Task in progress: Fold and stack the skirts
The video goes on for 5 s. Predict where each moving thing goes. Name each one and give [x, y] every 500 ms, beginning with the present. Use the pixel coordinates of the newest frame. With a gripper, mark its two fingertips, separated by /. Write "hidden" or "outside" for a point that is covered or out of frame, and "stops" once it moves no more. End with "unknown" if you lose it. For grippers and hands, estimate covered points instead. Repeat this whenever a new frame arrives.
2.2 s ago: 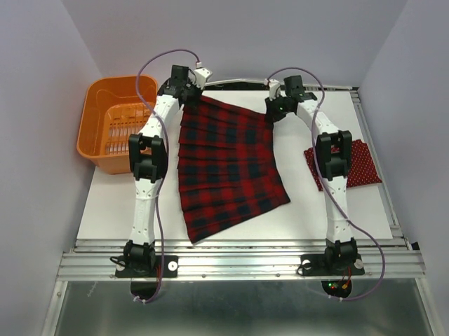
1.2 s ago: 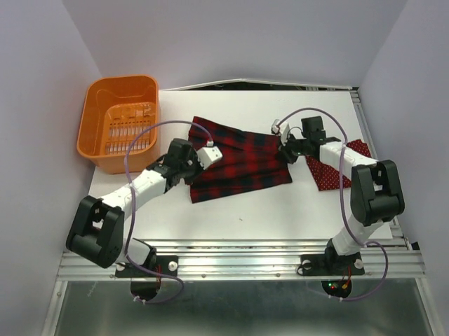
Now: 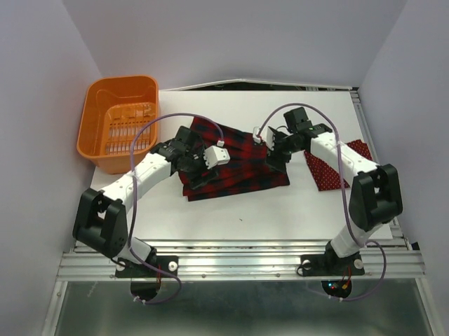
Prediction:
red and navy plaid skirt: [232, 162] [231, 162] [232, 159] [236, 151] [236, 148] [229, 151] [222, 153] stops
robot's left gripper: [200, 168]/[206, 184] [197, 178]/[198, 182] [193, 145]/[193, 145] [190, 96]/[190, 96] [207, 170]/[207, 170] [201, 164]/[202, 164] [191, 159]/[202, 172] [187, 169]/[198, 182] [181, 171]/[193, 184] [184, 168]/[191, 176] [200, 181]/[200, 181]
robot's right gripper: [269, 169]/[272, 148] [271, 167]/[271, 161] [274, 144]/[274, 144] [272, 95]/[272, 94] [277, 145]/[277, 144] [272, 151]/[272, 150] [252, 172]/[253, 171] [253, 173]/[254, 172] [256, 171]/[256, 170] stops

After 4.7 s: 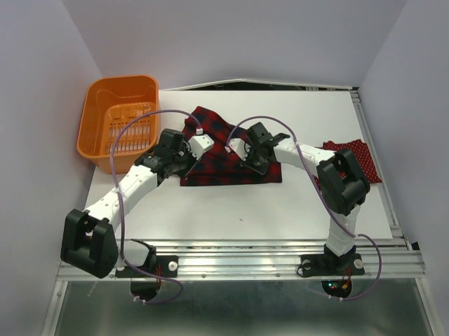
red and navy plaid skirt: [223, 154] [224, 154] [224, 154] [224, 154] [224, 154] [228, 154] [232, 153] [235, 154] [236, 156] stops
robot's left gripper: [193, 168]/[193, 168] [200, 183]/[200, 183] [192, 181]/[192, 181] [196, 173]/[196, 173] [194, 183]/[194, 183] [193, 181]/[193, 181] [193, 181]/[193, 181] [193, 181]/[193, 181] [193, 180]/[193, 180] [188, 168]/[194, 176] [194, 160]/[202, 168]
robot's right gripper: [256, 172]/[257, 171] [257, 172]/[258, 171] [259, 172]/[260, 170] [259, 171]/[259, 171] [259, 172]/[260, 171] [266, 167]/[267, 166] [275, 169]/[275, 168] [276, 173]/[276, 172] [275, 181]/[277, 175] [266, 169]/[269, 160] [266, 182]/[268, 178]

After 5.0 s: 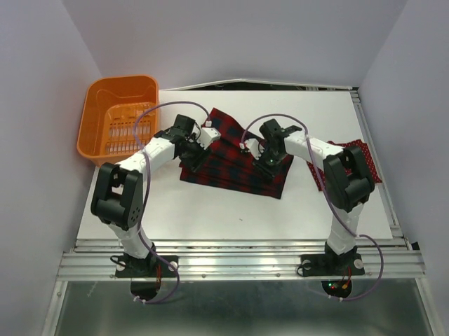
red and navy plaid skirt: [236, 159] [236, 160] [230, 158] [240, 170] [244, 175] stops
robot's left gripper: [194, 160]/[202, 168] [194, 170]/[196, 172] [182, 148]/[189, 155] [193, 152]/[201, 158] [202, 159]/[207, 161] [200, 154]/[200, 154] [204, 168]/[204, 168] [214, 175]/[214, 175] stops
robot's right gripper: [266, 182]/[268, 178] [261, 190]/[266, 182] [275, 148]/[280, 146] [270, 187]/[271, 186] [271, 203]/[272, 203] [260, 160]/[265, 158] [225, 163]/[230, 161] [221, 166]/[228, 164] [217, 172]/[222, 170] [219, 171]/[219, 171] [213, 171]/[213, 171]

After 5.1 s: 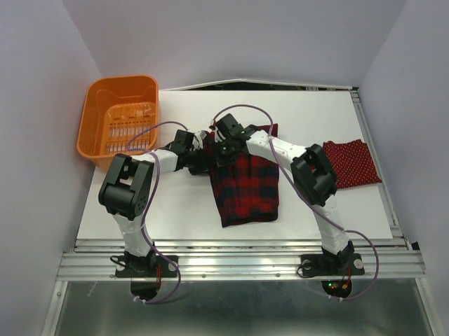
red and navy plaid skirt: [244, 174] [243, 174] [241, 174] [242, 174] [242, 174] [240, 174] [238, 176] [237, 178] [240, 185] [244, 188] [241, 189]
robot's left gripper: [213, 173]/[213, 173] [212, 172]/[212, 172] [212, 172]/[212, 172] [196, 169]/[207, 168] [198, 164]/[210, 184] [222, 207]/[216, 229] [235, 201]/[232, 220] [232, 216]/[232, 216] [238, 225]/[238, 225] [245, 196]/[245, 196] [246, 174]/[246, 174]
robot's right gripper: [213, 171]/[213, 171] [214, 164]/[214, 164] [209, 168]/[209, 168] [205, 165]/[215, 171] [223, 161]/[232, 153] [242, 208]/[249, 202] [240, 208]/[246, 205] [235, 192]/[244, 185] [243, 148]/[255, 141] [237, 171]/[242, 166] [234, 179]/[238, 174]

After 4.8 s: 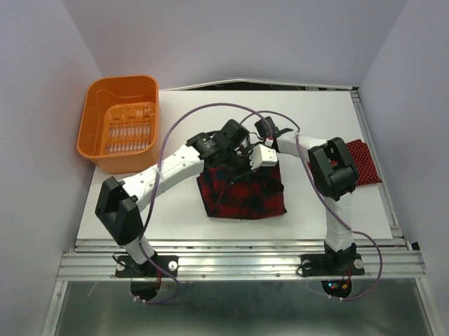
red and navy plaid skirt: [242, 188] [241, 191] [238, 189] [238, 188] [239, 181] [238, 178] [237, 177] [236, 176] [238, 173] stops
robot's left gripper: [249, 180]/[249, 180] [241, 175]/[241, 175] [236, 176]/[236, 176] [237, 177]/[237, 177] [237, 166]/[238, 168] [232, 164]/[236, 168] [204, 130]/[215, 137] [225, 160]/[231, 162] [225, 152]/[230, 153] [199, 113]/[216, 124] [217, 123]/[233, 144]
robot's right gripper: [235, 178]/[239, 173] [233, 181]/[237, 176] [232, 174]/[238, 167] [250, 140]/[261, 139] [266, 149]/[272, 145] [250, 173]/[251, 172] [245, 171]/[246, 171] [244, 169]/[245, 170] [249, 165]/[249, 166] [255, 139]/[265, 141] [273, 146]/[291, 144]

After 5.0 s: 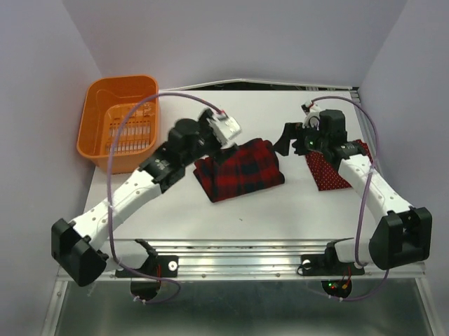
robot's left gripper: [218, 123]/[233, 145] [261, 188]/[259, 211] [261, 182]/[261, 199] [257, 183]/[258, 189] [260, 188]/[260, 191] [261, 172]/[265, 192] [259, 172]/[260, 191] [257, 183]/[257, 183] [257, 182]/[257, 182] [258, 181]/[258, 182] [260, 183]/[260, 183]
robot's right gripper: [273, 146]/[291, 144] [280, 165]/[296, 171] [279, 172]/[294, 180] [276, 180]/[290, 187] [268, 176]/[277, 184] [267, 176]/[277, 184] [269, 179]/[280, 188] [269, 181]/[280, 187] [268, 178]/[278, 182] [265, 176]/[275, 181] [262, 170]/[268, 174]

